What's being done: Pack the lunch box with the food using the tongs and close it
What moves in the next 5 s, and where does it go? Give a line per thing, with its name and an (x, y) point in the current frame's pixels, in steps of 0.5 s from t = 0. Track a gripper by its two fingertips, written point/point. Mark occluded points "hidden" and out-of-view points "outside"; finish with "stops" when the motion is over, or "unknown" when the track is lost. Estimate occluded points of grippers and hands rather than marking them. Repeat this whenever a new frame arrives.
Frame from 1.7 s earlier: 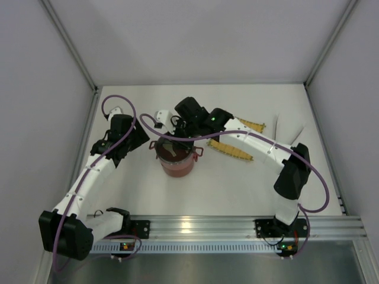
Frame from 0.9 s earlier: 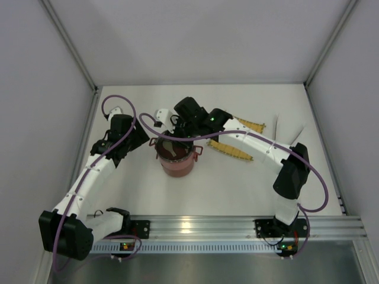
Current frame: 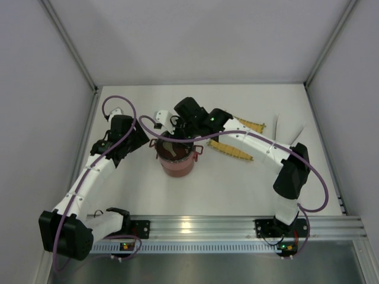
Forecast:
robot's left gripper: (133, 145)/(146, 137) (133, 146)/(146, 138) (135, 147)/(148, 140) (138, 151)/(150, 144) (141, 156)/(152, 150) (140, 156)/(151, 151) (135, 153)/(147, 147) stops

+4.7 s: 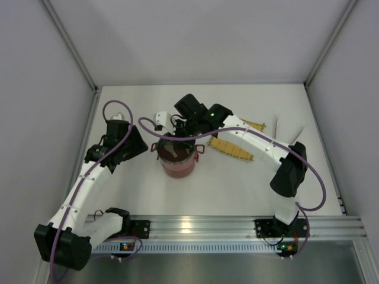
robot's left gripper: (135, 152)/(146, 146) (135, 152)/(147, 146) (135, 152)/(147, 146) (135, 152)/(147, 146) (135, 152)/(147, 146) (138, 150)/(149, 145) (143, 150)/(154, 144) (139, 148)/(150, 142) (133, 138)/(144, 132) (132, 135)/(144, 129) (132, 134)/(144, 128)

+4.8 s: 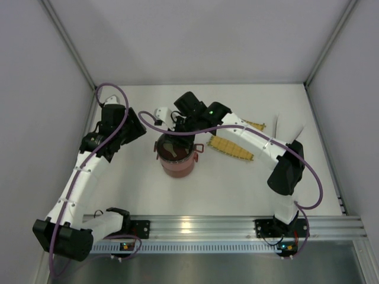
robot's left gripper: (132, 134)/(144, 128) (132, 133)/(144, 127) (133, 132)/(145, 126) (135, 133)/(148, 127) (142, 127)/(157, 123) (157, 130)/(174, 133) (160, 137)/(177, 142) (155, 140)/(174, 144) (164, 133)/(184, 143) (164, 131)/(184, 140) (169, 133)/(188, 144)
robot's right gripper: (177, 147)/(179, 137) (177, 147)/(180, 134) (177, 147)/(181, 133) (178, 145)/(182, 129) (194, 137)/(203, 121) (207, 137)/(219, 127) (208, 138)/(219, 130) (208, 139)/(220, 132) (208, 139)/(220, 132) (208, 143)/(220, 136) (208, 143)/(220, 137)

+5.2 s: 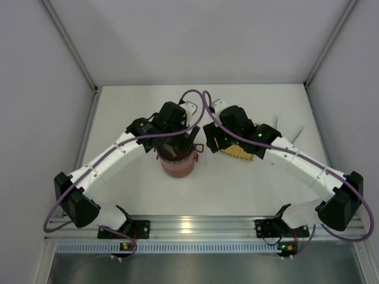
robot's left gripper: (171, 135)/(189, 145) (172, 136)/(190, 146) (172, 136)/(190, 145) (172, 136)/(190, 145) (173, 136)/(191, 145) (174, 136)/(191, 144) (173, 136)/(191, 144) (173, 136)/(192, 145) (172, 130)/(192, 139) (154, 110)/(179, 113) (130, 93)/(155, 89)
robot's right gripper: (208, 143)/(220, 137) (208, 146)/(217, 141) (209, 143)/(209, 143) (201, 148)/(201, 148) (197, 149)/(197, 149) (197, 148)/(197, 148) (208, 143)/(210, 143) (215, 134)/(221, 134) (216, 134)/(236, 133) (220, 134)/(241, 132) (231, 110)/(255, 108)

